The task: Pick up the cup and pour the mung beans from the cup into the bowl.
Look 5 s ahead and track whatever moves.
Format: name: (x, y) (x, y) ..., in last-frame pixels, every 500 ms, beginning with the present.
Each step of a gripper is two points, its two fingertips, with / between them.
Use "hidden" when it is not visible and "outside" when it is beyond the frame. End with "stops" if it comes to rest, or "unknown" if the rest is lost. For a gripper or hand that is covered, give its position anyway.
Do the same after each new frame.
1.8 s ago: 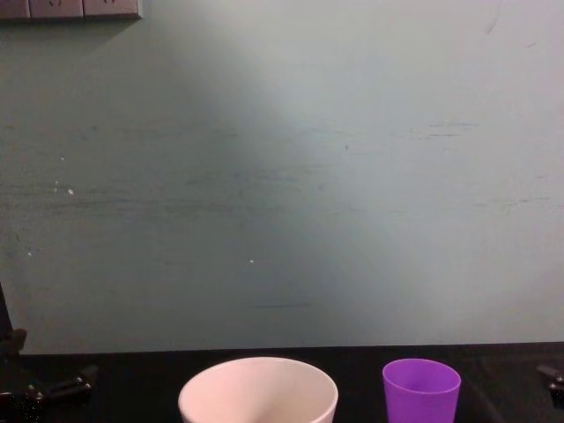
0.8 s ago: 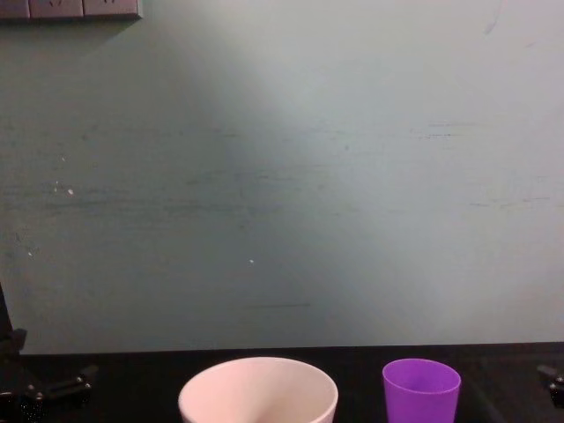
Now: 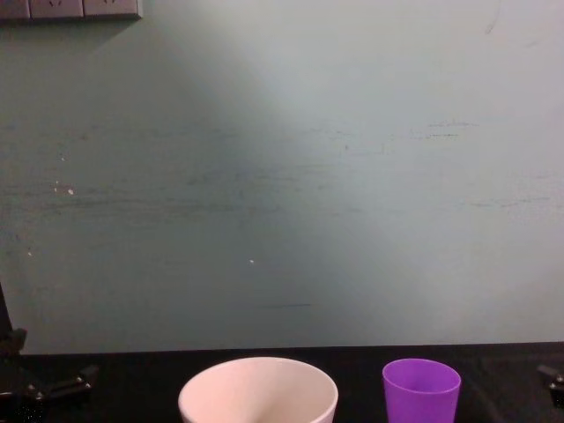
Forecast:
purple plastic cup: (421, 409) (421, 409) (421, 409) (421, 409) (421, 409) (419, 408) (419, 408) (417, 408) (420, 385) (425, 356) (427, 351)
right gripper: (539, 371)/(562, 345) (539, 371)/(562, 345) (491, 408)/(528, 400) (464, 421)/(510, 403) (433, 421)/(489, 388) (404, 421)/(461, 385) (382, 417)/(441, 380) (379, 412)/(434, 382) (383, 383)/(436, 357) (387, 352)/(441, 327) (388, 346)/(443, 322)

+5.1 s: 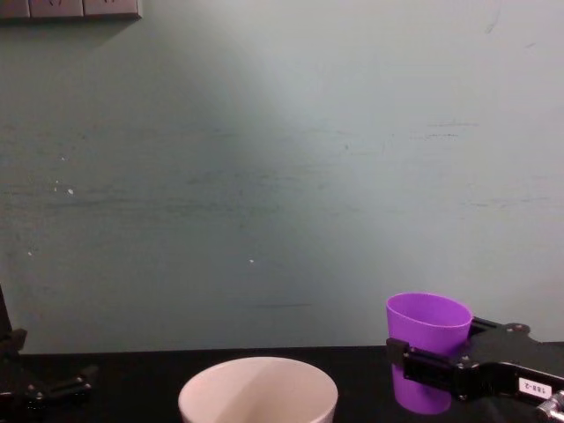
purple plastic cup: (427, 351) (426, 350) (426, 350) (426, 350) (426, 350) (426, 350) (426, 350) (426, 350) (426, 350) (420, 348) (389, 341)
right gripper: (389, 346)/(443, 323) (388, 345)/(442, 322) (388, 345)/(442, 322) (388, 345)/(442, 322) (388, 345)/(442, 322) (388, 345)/(442, 322) (388, 345)/(442, 322) (388, 345)/(442, 322) (388, 345)/(442, 322) (383, 347)/(436, 320) (359, 353)/(402, 311)

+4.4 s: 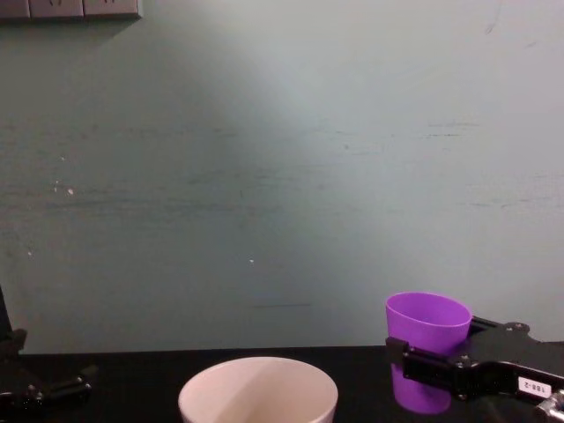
purple plastic cup: (426, 350) (396, 342) (365, 335) (334, 327) (321, 329) (308, 331) (294, 333) (288, 331) (283, 329) stops
right gripper: (388, 345)/(442, 322) (364, 352)/(408, 313) (340, 358)/(374, 305) (316, 365)/(340, 296) (309, 367)/(321, 298) (302, 370)/(303, 300) (295, 372)/(284, 301) (290, 369)/(273, 303) (286, 366)/(263, 305) stops

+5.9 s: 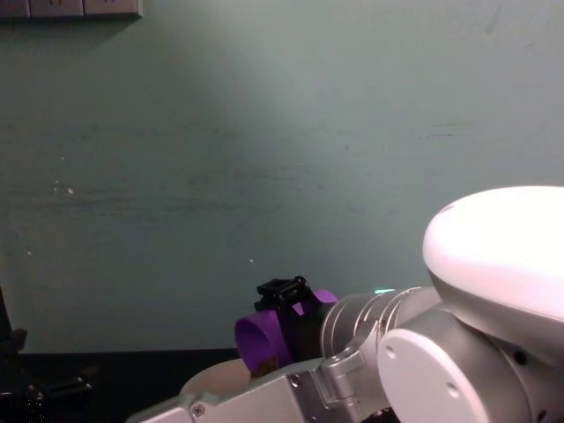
purple plastic cup: (281, 330) (276, 335) (280, 334) (285, 323) (285, 317) (305, 302) (354, 287) (389, 286) (398, 337) (403, 381) (404, 395)
right gripper: (285, 368)/(259, 306) (282, 371)/(252, 306) (290, 372)/(254, 308) (298, 360)/(252, 301) (300, 351)/(248, 300) (308, 340)/(277, 272) (339, 325)/(348, 255) (361, 309)/(414, 263) (367, 343)/(419, 313) (370, 376)/(422, 356) (370, 391)/(423, 370)

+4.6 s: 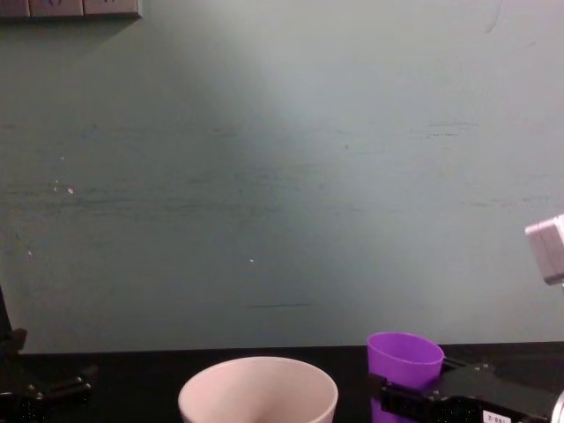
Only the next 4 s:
purple plastic cup: (404, 387) (405, 397) (405, 405) stops
right gripper: (370, 382)/(422, 362) (370, 393)/(423, 372) (367, 385)/(420, 355) (414, 368)/(472, 342) (462, 351)/(523, 329) (490, 348)/(553, 328) (487, 367)/(552, 345) stops

